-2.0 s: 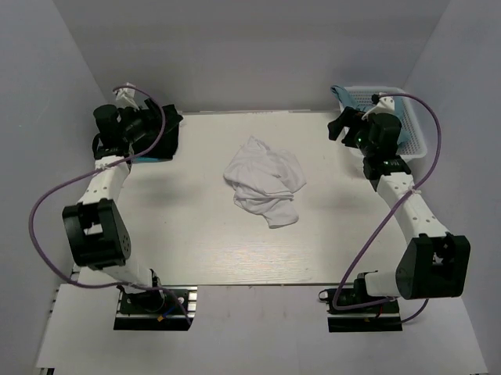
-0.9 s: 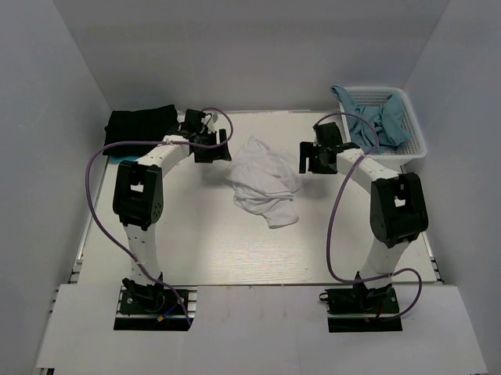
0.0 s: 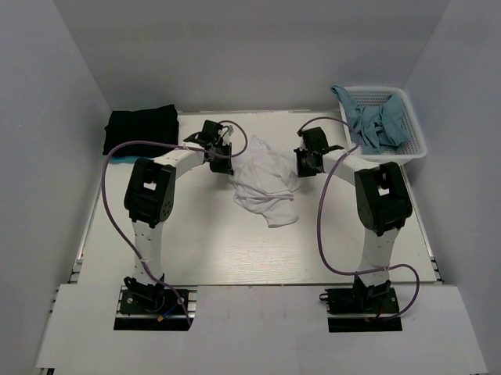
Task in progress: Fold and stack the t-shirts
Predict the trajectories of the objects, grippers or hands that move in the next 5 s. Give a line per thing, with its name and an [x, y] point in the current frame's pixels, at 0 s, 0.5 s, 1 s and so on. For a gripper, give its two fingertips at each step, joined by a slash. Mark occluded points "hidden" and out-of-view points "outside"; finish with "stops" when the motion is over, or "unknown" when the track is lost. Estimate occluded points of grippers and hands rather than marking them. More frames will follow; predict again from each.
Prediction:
white t-shirt: [265, 180] [264, 131] [251, 134] [254, 179] [254, 194] [254, 195] [261, 181] [267, 170] [268, 169] stops
robot's left gripper: [233, 172]/[233, 172] [214, 101]/[214, 101] [167, 76]/[167, 76] [213, 96]/[213, 96] [196, 159]/[218, 153] [202, 182]/[223, 177] [206, 181]/[227, 175] [198, 191]/[221, 186] [216, 207]/[233, 205] [223, 208]/[224, 208] [224, 209]/[224, 209]
robot's right gripper: [300, 174]/[300, 174] [323, 107]/[323, 107] [351, 101]/[351, 101] [329, 97]/[329, 97] [299, 149]/[321, 147] [279, 200]/[299, 198] [289, 178]/[309, 180] [292, 155]/[313, 153] [300, 168]/[324, 170] [290, 212]/[314, 213] [270, 245]/[289, 241]

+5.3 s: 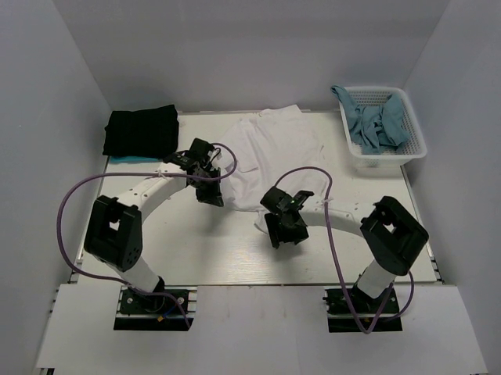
white t-shirt: [271, 166] [266, 162] [262, 155] [259, 147] [247, 188] [251, 209] [260, 205] [263, 181] [263, 175] [263, 175] [263, 182]
robot's left gripper: [222, 204]/[222, 204] [215, 197]/[215, 197] [190, 140]/[190, 140] [121, 89]/[121, 89] [93, 116]/[93, 116] [128, 128]/[128, 128] [178, 133]/[178, 133] [191, 126]/[191, 126] [199, 117]/[199, 117] [199, 130]/[199, 130] [194, 148]/[194, 148]
robot's right gripper: [277, 246]/[295, 242] [296, 237]/[296, 237] [327, 158]/[327, 158] [403, 85]/[403, 85] [423, 96]/[423, 96] [395, 101]/[395, 101] [338, 113]/[338, 113] [326, 99]/[326, 99] [317, 101]/[317, 101] [319, 116]/[319, 116] [319, 158]/[319, 158]

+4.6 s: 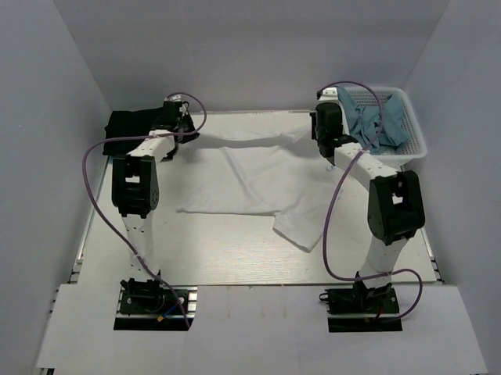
white t-shirt: [263, 176] [263, 184] [262, 188] [262, 188] [264, 185] [264, 183] [264, 183] [264, 183] [264, 183] [262, 179] [259, 168]
robot's left gripper: [196, 135]/[196, 135] [191, 159]/[191, 159] [171, 160]/[193, 152] [193, 151]/[213, 144] [193, 158]/[212, 151] [178, 154]/[200, 147] [168, 222]/[189, 209] [182, 218]/[185, 215] [185, 215]/[185, 215] [184, 200]/[184, 200] [183, 171]/[183, 171]
robot's right gripper: [321, 126]/[321, 126] [321, 175]/[321, 175] [310, 171]/[333, 172] [294, 157]/[316, 160] [296, 160]/[317, 165] [299, 155]/[322, 157] [312, 214]/[336, 220] [309, 223]/[332, 231] [302, 234]/[321, 240] [305, 214]/[305, 214] [311, 165]/[311, 165]

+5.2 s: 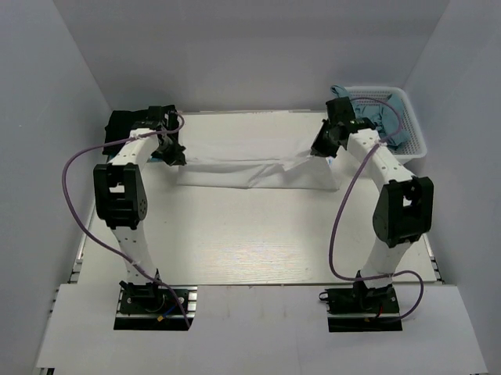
white t-shirt: [258, 164] [258, 160] [258, 160] [258, 160] [259, 157] [258, 160] [252, 189] stops
robot's left gripper: [184, 164]/[184, 164] [184, 155]/[191, 148] [188, 146]/[204, 132] [198, 149]/[215, 137] [195, 141]/[213, 131] [205, 158]/[223, 150] [225, 244]/[245, 235] [221, 229]/[243, 224] [205, 251]/[228, 243] [204, 255]/[221, 248] [215, 254]/[215, 254]
robot's right gripper: [313, 154]/[313, 154] [309, 140]/[310, 141] [300, 135]/[319, 144] [280, 149]/[299, 157] [275, 128]/[292, 136] [290, 156]/[310, 163] [268, 140]/[285, 145] [261, 134]/[280, 135] [262, 241]/[283, 245] [245, 259]/[265, 263] [263, 269]/[263, 269]

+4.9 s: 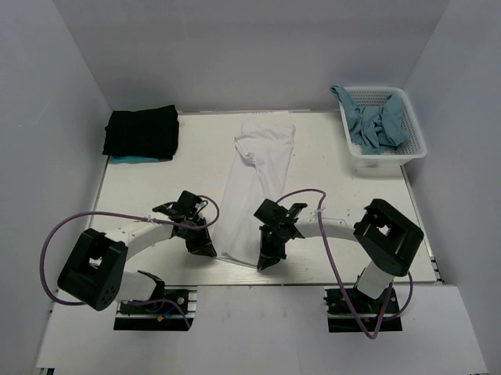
white t-shirt: [255, 191] [255, 191] [257, 181] [258, 172] [259, 167] [260, 164] [260, 164] [260, 161] [261, 157] stops
robot's left gripper: [214, 254]/[215, 254] [213, 252]/[213, 252] [221, 226]/[221, 226] [232, 183]/[232, 183] [234, 162]/[234, 162] [229, 163]/[249, 155] [205, 181]/[228, 173] [193, 206]/[217, 198] [193, 207]/[217, 199] [198, 212]/[221, 204] [197, 215]/[220, 208]
robot's right gripper: [258, 267]/[260, 268] [264, 266]/[264, 266] [266, 248]/[266, 248] [272, 188]/[272, 188] [280, 174]/[280, 174] [276, 169]/[290, 174] [256, 174]/[276, 174] [238, 171]/[257, 168] [246, 145]/[267, 142] [242, 153]/[259, 139] [241, 161]/[254, 145]

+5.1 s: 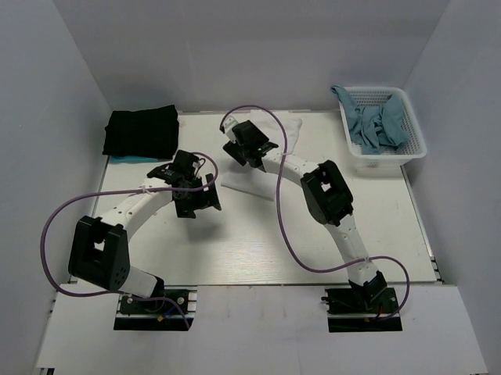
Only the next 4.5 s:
white t-shirt: [261, 155] [262, 155] [262, 155] [262, 155] [263, 155] [260, 169] [255, 195] [253, 198] [255, 191] [259, 181]
robot's left gripper: [196, 216]/[220, 208] [197, 214]/[220, 207] [208, 187]/[229, 181] [216, 186]/[233, 181] [222, 185]/[229, 183] [230, 189]/[230, 189] [221, 217]/[221, 217] [224, 185]/[224, 185] [229, 167]/[229, 167] [237, 155]/[237, 155]
robot's right gripper: [244, 153]/[259, 138] [256, 136]/[274, 125] [268, 145]/[292, 145] [259, 199]/[279, 206] [261, 194]/[274, 202] [271, 200]/[271, 200] [271, 234]/[271, 234] [281, 198]/[281, 198] [286, 182]/[286, 182] [288, 169]/[288, 169]

